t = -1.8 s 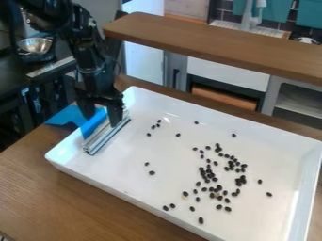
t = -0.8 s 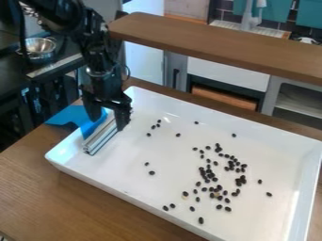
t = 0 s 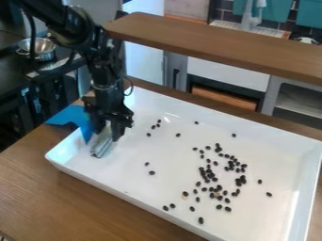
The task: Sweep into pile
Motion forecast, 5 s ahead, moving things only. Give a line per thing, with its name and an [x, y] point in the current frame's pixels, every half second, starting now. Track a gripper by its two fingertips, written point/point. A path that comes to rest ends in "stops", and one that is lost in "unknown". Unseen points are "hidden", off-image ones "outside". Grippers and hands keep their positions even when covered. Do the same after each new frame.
silver metal bar: [110, 136] [114, 141] [121, 149] [140, 161] [164, 173] [188, 185] [215, 202] [249, 218] [258, 214] [218, 174] [161, 127]
black beans: [213, 175] [213, 175] [213, 175] [214, 175] [215, 176] [218, 177] [227, 183] [243, 192] [248, 194] stops
black robot gripper: [98, 134]/[115, 141] [102, 139]/[115, 145] [109, 147]/[123, 154] [129, 158]/[143, 166] [154, 170]/[168, 179] [179, 183]/[193, 193] [206, 201]/[222, 214] [238, 215]/[256, 231] [244, 212]/[263, 226] [201, 171]/[219, 181] [146, 122]/[161, 130]

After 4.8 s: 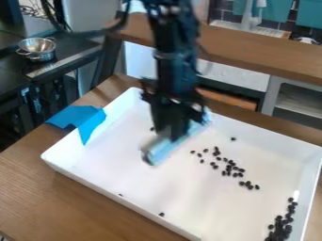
silver metal bar: [177, 137] [143, 117] [129, 113] [129, 119] [139, 129] [153, 135] [174, 144] [197, 157] [209, 161] [230, 175] [244, 171]
black beans: [249, 194] [249, 194] [249, 194] [249, 194] [249, 194] [250, 194] [252, 195] [254, 196] [256, 197] [262, 200] [266, 202]
black robot gripper: [159, 133]/[176, 141] [129, 111]/[143, 119] [118, 109]/[131, 115] [119, 116]/[132, 122] [130, 125]/[143, 132] [145, 131]/[157, 138] [165, 141]/[178, 150] [186, 154]/[200, 163] [197, 159]/[212, 168] [213, 170]/[228, 178] [227, 168]/[243, 176]

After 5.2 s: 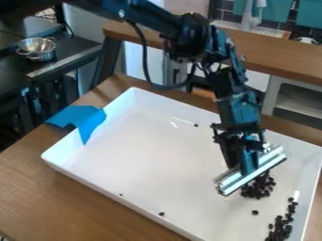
silver metal bar: [250, 170] [202, 144] [144, 127] [116, 140] [113, 158] [120, 168] [142, 177] [163, 186] [187, 198] [219, 214] [244, 220]
black robot gripper: [232, 168]/[249, 175] [185, 141]/[200, 147] [130, 123]/[144, 130] [103, 136]/[117, 143] [101, 154]/[115, 161] [109, 165]/[123, 173] [131, 174]/[146, 183] [153, 183]/[169, 192] [177, 194]/[194, 202] [209, 210]/[228, 219] [233, 218]/[254, 227]

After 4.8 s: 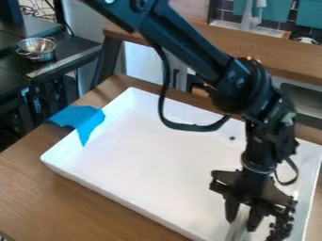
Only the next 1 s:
silver metal bar: [241, 224] [236, 204] [178, 143]
black robot gripper: [230, 222]/[251, 231] [224, 202]/[245, 211] [165, 141]/[182, 146]

